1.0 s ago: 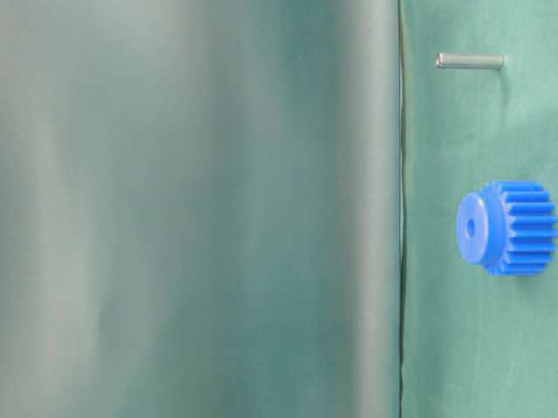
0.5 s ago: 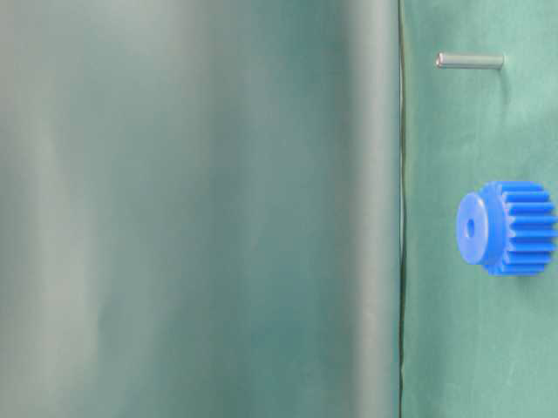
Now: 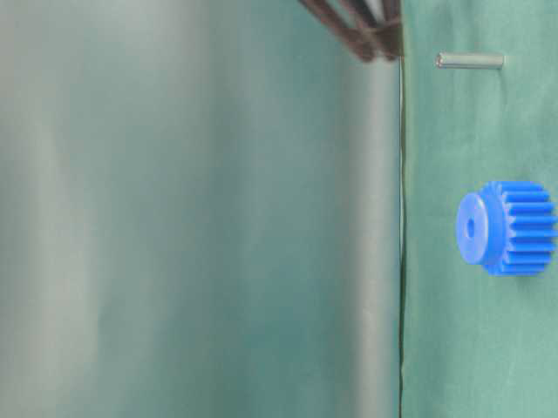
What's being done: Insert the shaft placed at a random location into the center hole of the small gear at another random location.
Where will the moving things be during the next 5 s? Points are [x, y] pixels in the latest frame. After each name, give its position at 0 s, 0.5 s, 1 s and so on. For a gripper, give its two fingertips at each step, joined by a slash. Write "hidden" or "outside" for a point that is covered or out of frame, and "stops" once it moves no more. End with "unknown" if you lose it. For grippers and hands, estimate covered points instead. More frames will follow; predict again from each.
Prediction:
silver metal shaft: [470, 61] [470, 61] [470, 61] [451, 64] [406, 72] [378, 112] [386, 202] [406, 229] [439, 227] [425, 228] [403, 230]
black robot gripper: [394, 57]/[368, 59] [415, 64]/[395, 65] [435, 71]/[422, 71] [427, 78]/[418, 78] [378, 86]/[370, 86] [347, 129]/[340, 128] [352, 221]/[345, 220] [373, 248]/[366, 248] [408, 249]/[401, 248] [392, 250]/[385, 249] [370, 249]/[363, 248]

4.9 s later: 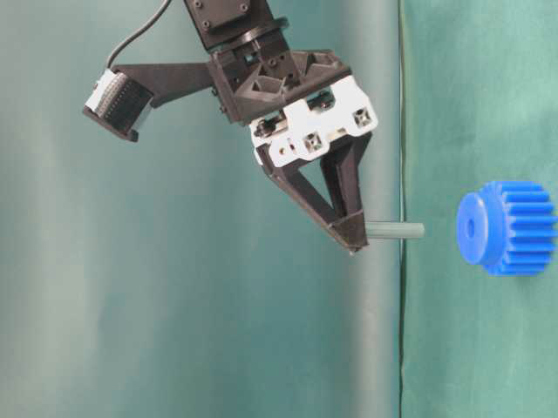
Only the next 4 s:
silver metal shaft: [392, 230] [445, 228] [456, 228] [484, 228] [490, 226] stops
black robot gripper: [359, 249]/[352, 248] [415, 248]/[408, 247] [425, 249]/[418, 248] [459, 247]/[452, 246] [462, 246]/[452, 244] [426, 251]/[404, 243] [386, 213]/[359, 206] [340, 114]/[319, 117] [303, 34]/[287, 46]

